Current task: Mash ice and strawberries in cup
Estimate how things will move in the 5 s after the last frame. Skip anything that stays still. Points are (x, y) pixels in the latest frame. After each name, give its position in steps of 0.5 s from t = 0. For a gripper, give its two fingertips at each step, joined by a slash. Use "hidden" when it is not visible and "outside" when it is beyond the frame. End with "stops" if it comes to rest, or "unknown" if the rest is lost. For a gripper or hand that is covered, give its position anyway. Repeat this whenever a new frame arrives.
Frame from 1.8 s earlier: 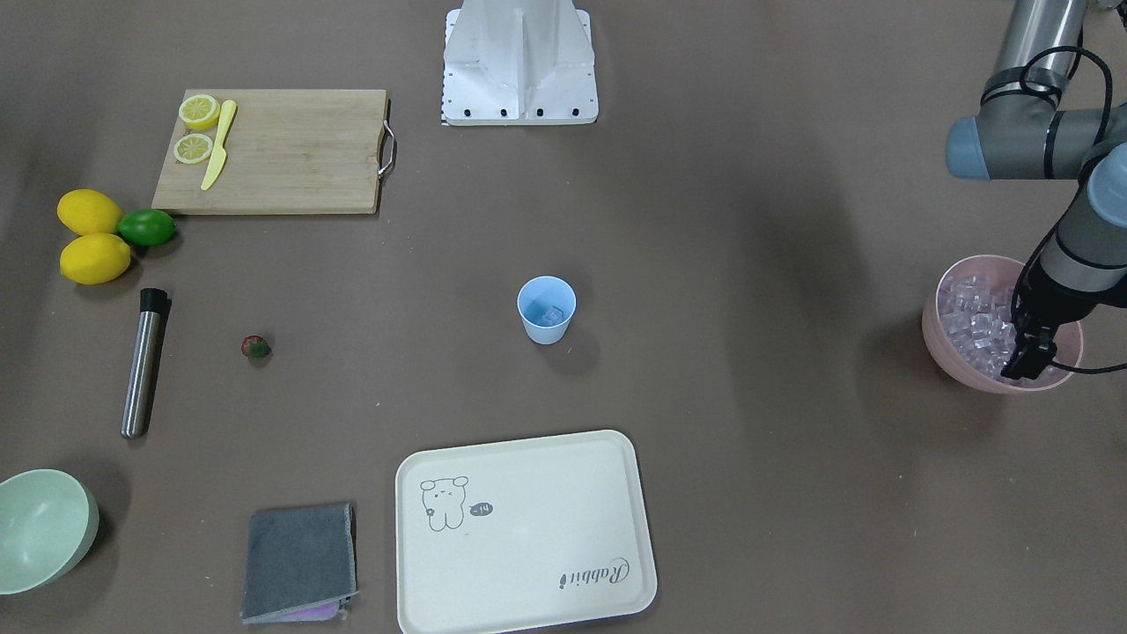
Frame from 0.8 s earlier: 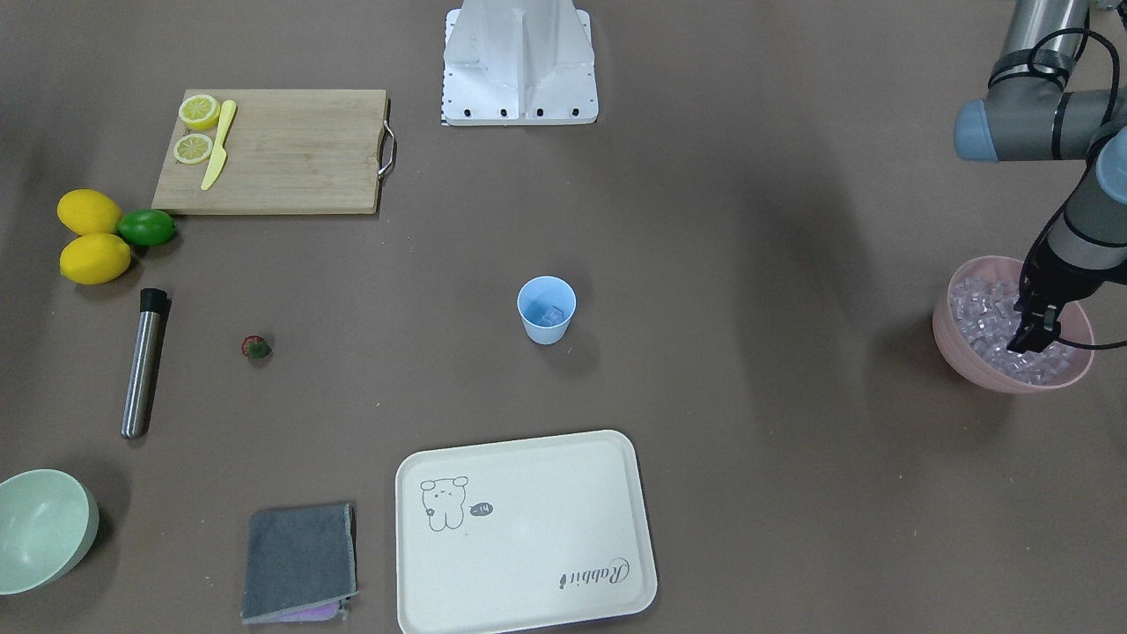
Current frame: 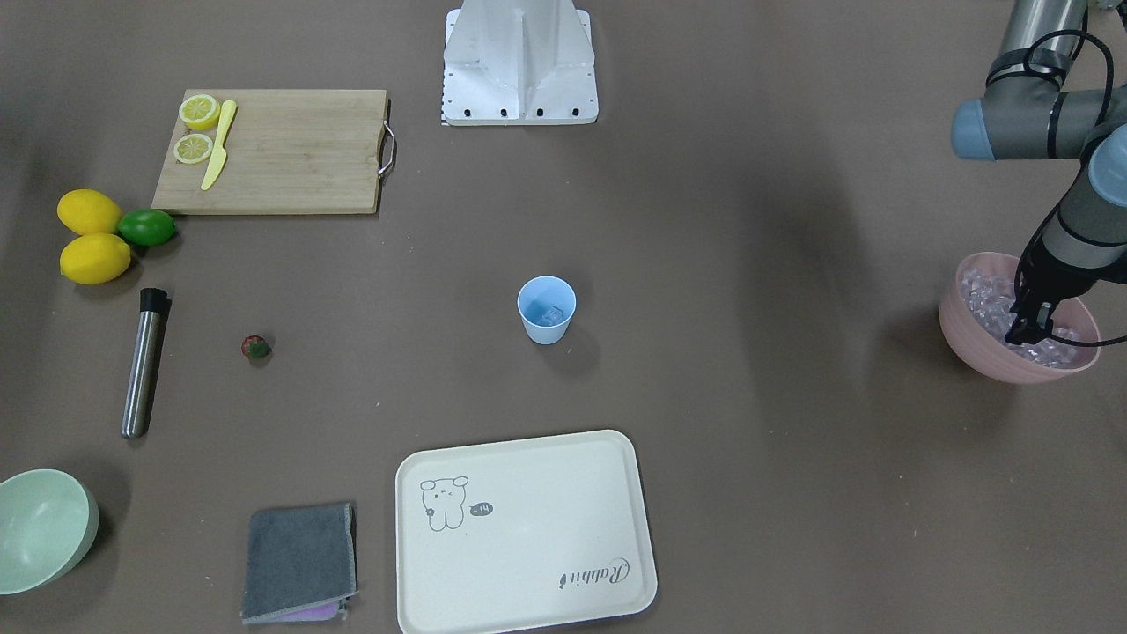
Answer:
clear ice cube: (1018, 340) (1007, 323) (974, 313) (894, 318) (795, 321) (666, 322) (557, 320) (548, 307) (549, 310) stops
robot's left gripper: (1017, 315)/(1011, 343) (1002, 319)/(998, 334) (1011, 296)/(1005, 311) (996, 309)/(988, 322) (759, 309)/(742, 315) (591, 314)/(572, 313) (562, 328)/(543, 326) (553, 313)/(534, 311) (561, 314)/(542, 312) (594, 292)/(532, 285) (671, 278)/(596, 269)

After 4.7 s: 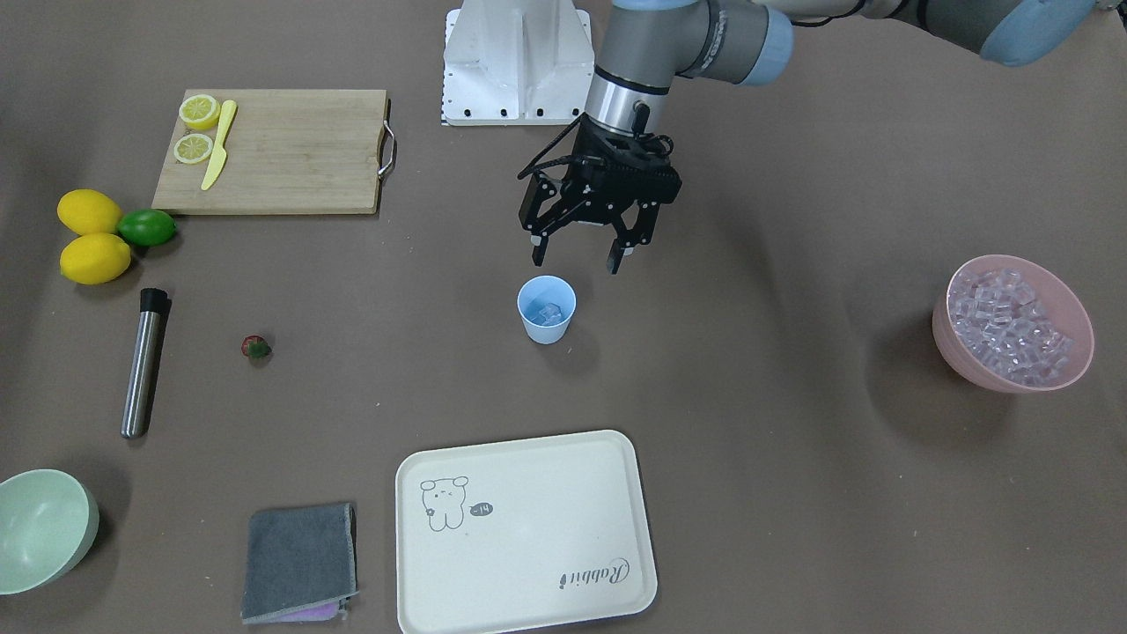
strawberry: (255, 347) (255, 347) (255, 347) (255, 347) (255, 347) (255, 347) (255, 347) (254, 347) (275, 341) (317, 328) (359, 315)
robot's left gripper: (611, 271)/(543, 263) (746, 295)/(667, 287) (936, 309)/(849, 301) (1055, 301)/(967, 291) (1058, 301)/(971, 291) (1050, 305)/(964, 295) (1049, 306)/(963, 296) (1050, 305)/(963, 295) (1049, 304)/(963, 294) (1060, 305)/(975, 296) (1101, 300)/(1020, 301)
robot's right gripper: outside outside (29, 320)/outside (194, 331)/(118, 351) (245, 322)/(174, 341) (266, 334)/(202, 355) (282, 337)/(220, 360) (278, 344)/(230, 362) (267, 352)/(244, 360) (274, 345)/(251, 356) (377, 315)/(355, 329)

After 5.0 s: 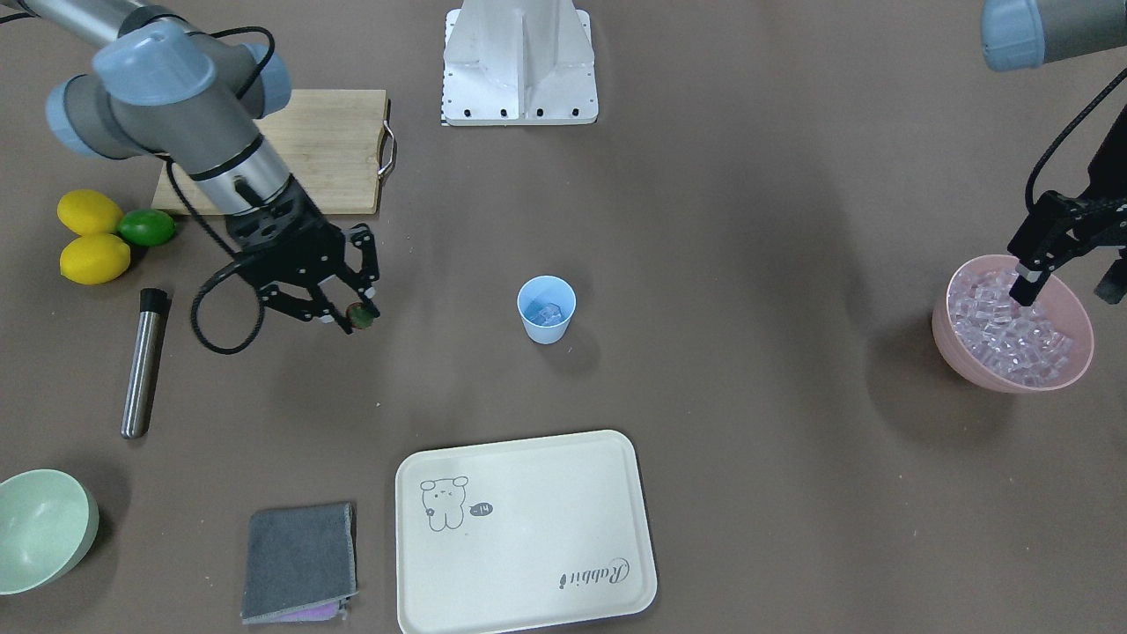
strawberry: (359, 315) (430, 311) (500, 306) (554, 303) (551, 302) (545, 304) (537, 310) stops
robot's left gripper: (1101, 300)/(1020, 301) (1122, 301)/(1049, 312) (1122, 305)/(1051, 320) (1121, 304)/(1050, 318) (1121, 300)/(1050, 314) (1122, 299)/(1050, 313) (1122, 297)/(1049, 309) (1113, 298)/(1038, 307) (1081, 301)/(1003, 303) (1075, 316)/(998, 312) (1077, 320)/(999, 314)
robot's right gripper: (377, 315)/(355, 329) (502, 299)/(481, 314) (560, 311)/(540, 326) (572, 297)/(554, 311) (569, 292)/(551, 306) (576, 285)/(539, 311) (553, 291)/(491, 323) (443, 316)/(367, 338) (236, 369)/(157, 368) (168, 422)/(92, 412) (152, 423)/(78, 421)

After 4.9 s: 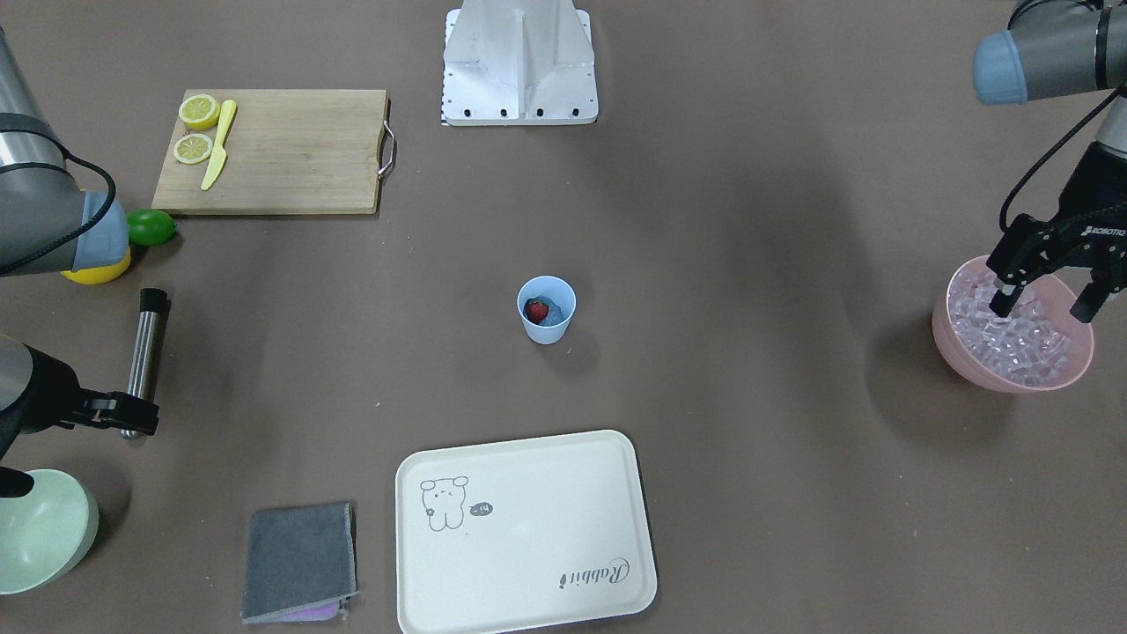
steel muddler with black tip: (144, 363) (144, 363) (144, 363) (144, 363) (144, 363) (142, 364) (140, 368) (143, 390) (181, 379) (278, 337) (370, 299)
robot's left gripper: (1076, 320)/(999, 314) (1077, 320)/(999, 313) (1075, 322)/(998, 314) (1071, 324)/(994, 316) (1068, 324)/(990, 316) (1068, 322)/(990, 314) (1067, 321)/(990, 313) (1069, 319)/(992, 311) (1125, 312)/(1051, 312) outside outside
robot's right gripper: (154, 427)/(79, 423) (149, 418)/(77, 421) (175, 412)/(105, 419) (172, 408)/(103, 415) (166, 408)/(99, 414) (149, 410)/(118, 413) (148, 414)/(127, 416) (135, 440)/(112, 444) (192, 430)/(166, 439) (309, 351)/(282, 365) (423, 318)/(398, 336)

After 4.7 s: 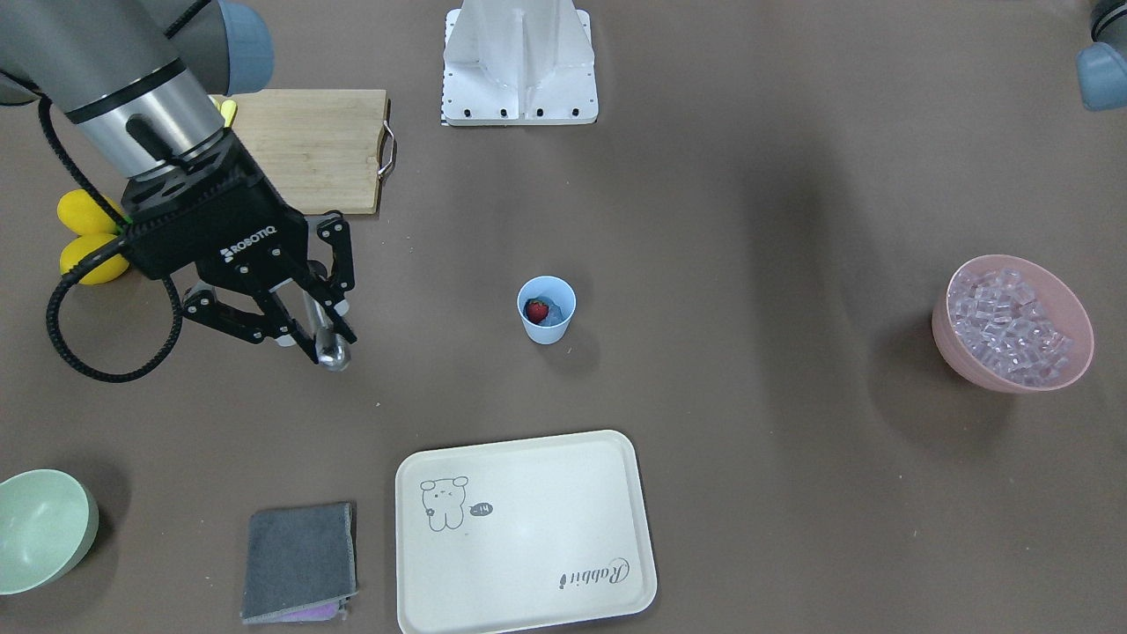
steel muddler with black tip: (322, 319) (409, 283) (495, 247) (538, 236) (537, 249) (535, 262) (543, 263) (551, 264) stops
robot's right gripper: (356, 339)/(328, 355) (479, 286)/(457, 305) (544, 221)/(525, 241) (554, 229)/(535, 246) (551, 232)/(530, 249) (552, 242)/(531, 257) (558, 245)/(537, 259) (571, 248)/(551, 262) (574, 246)/(554, 259) (576, 248)/(555, 262) (566, 268)/(546, 281)

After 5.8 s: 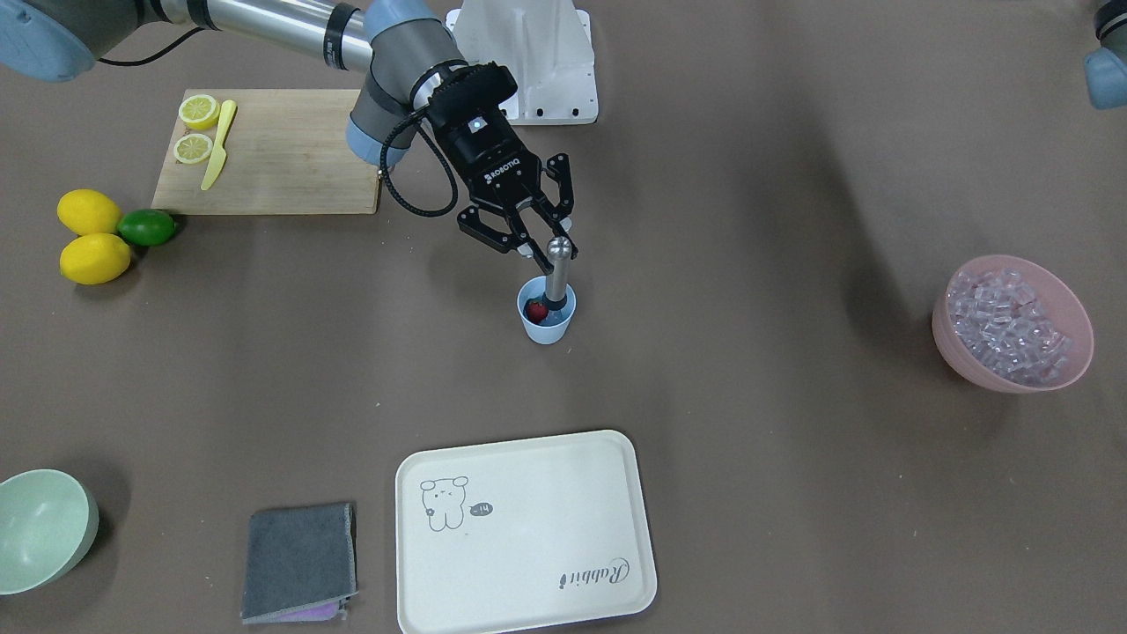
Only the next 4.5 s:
steel muddler with black tip: (558, 275) (547, 283) (550, 278) (554, 272) (550, 261) (534, 243) (334, 340) (195, 397) (180, 375) (164, 352)
robot's left gripper: outside outside outside outside outside outside outside outside outside/(1118, 276) outside/(1103, 271)
robot's right gripper: (576, 257)/(555, 271) (565, 265)/(543, 279) (562, 266)/(542, 278) (565, 269)/(544, 280) (576, 235)/(553, 249) (554, 224)/(527, 239) (375, 364)/(342, 378) (149, 455)/(115, 463) (93, 429)/(67, 431) (130, 393)/(107, 394)

